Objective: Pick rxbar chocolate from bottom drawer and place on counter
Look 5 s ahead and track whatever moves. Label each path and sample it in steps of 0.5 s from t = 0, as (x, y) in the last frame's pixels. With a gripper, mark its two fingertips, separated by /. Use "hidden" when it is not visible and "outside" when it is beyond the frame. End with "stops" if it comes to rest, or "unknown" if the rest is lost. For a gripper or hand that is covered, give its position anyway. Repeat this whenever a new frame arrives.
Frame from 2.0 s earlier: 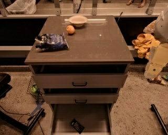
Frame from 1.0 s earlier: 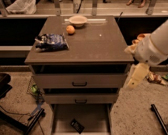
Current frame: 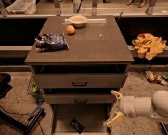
robot gripper: (111, 91)/(105, 125) (112, 90)/(104, 123) (111, 94)/(101, 126) (109, 100)/(97, 129) (106, 104)/(94, 132) (100, 109)/(91, 134) (96, 113)/(88, 134) (91, 114)/(83, 134) (84, 115)/(76, 134) (82, 116)/(74, 134) (82, 116)/(73, 134)

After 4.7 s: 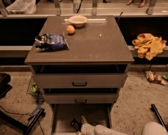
black rxbar chocolate bar: (78, 126) (78, 126) (78, 126) (78, 126) (78, 126) (77, 127) (77, 128) (77, 129) (80, 127) (88, 121) (95, 116)
robot gripper: (82, 116)/(73, 134) (82, 116)/(73, 134) (81, 116)/(73, 134) (81, 116)/(72, 134) (80, 117)/(72, 134) (77, 120)/(72, 134) (75, 123)/(72, 132) (75, 124)/(72, 131) (78, 122)/(75, 130) (86, 115)/(83, 123) (93, 110)/(90, 118)

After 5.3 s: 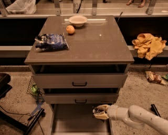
black rxbar chocolate bar: (99, 114) (100, 111) (104, 104) (112, 90) (115, 76) (116, 63) (115, 59) (114, 44) (108, 31) (107, 31) (107, 31)
robot gripper: (97, 107)/(94, 115) (98, 105)/(95, 113) (103, 98)/(100, 105) (110, 83)/(106, 91) (114, 67)/(108, 76) (115, 54)/(108, 64) (114, 51)/(107, 61) (112, 36)/(106, 44) (106, 22)/(100, 31) stops

